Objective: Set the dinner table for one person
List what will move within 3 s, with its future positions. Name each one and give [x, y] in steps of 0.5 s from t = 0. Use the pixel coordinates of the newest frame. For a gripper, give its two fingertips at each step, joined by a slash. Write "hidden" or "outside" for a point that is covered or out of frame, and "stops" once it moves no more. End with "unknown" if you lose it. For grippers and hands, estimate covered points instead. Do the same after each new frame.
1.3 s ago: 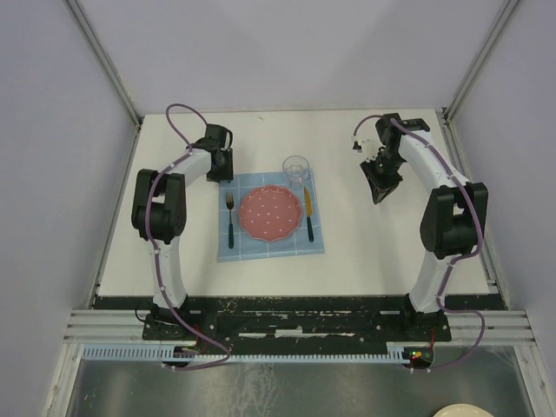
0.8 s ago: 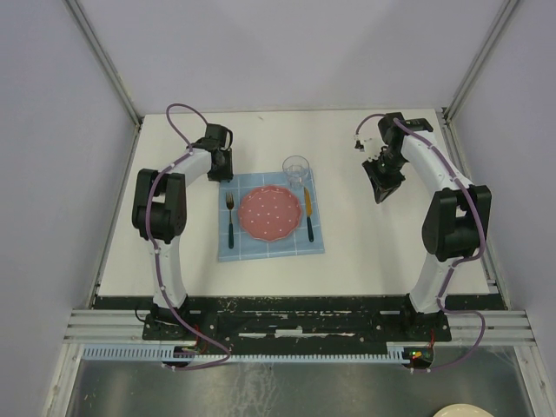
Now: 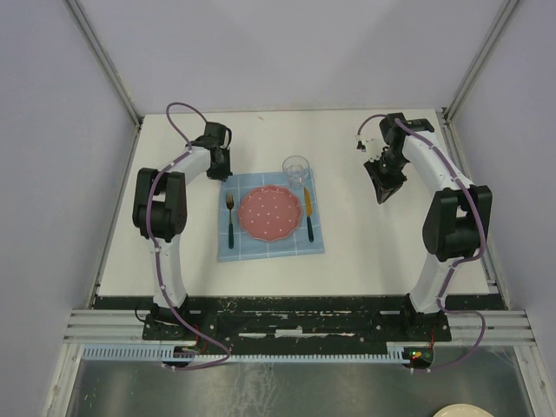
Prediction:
robot's left gripper: [224, 179]/[224, 179] [225, 179]/[225, 179] [228, 175]/[228, 175] [228, 175]/[231, 174] [213, 178]/[226, 178] [187, 187]/[206, 188] [191, 195]/[209, 197]

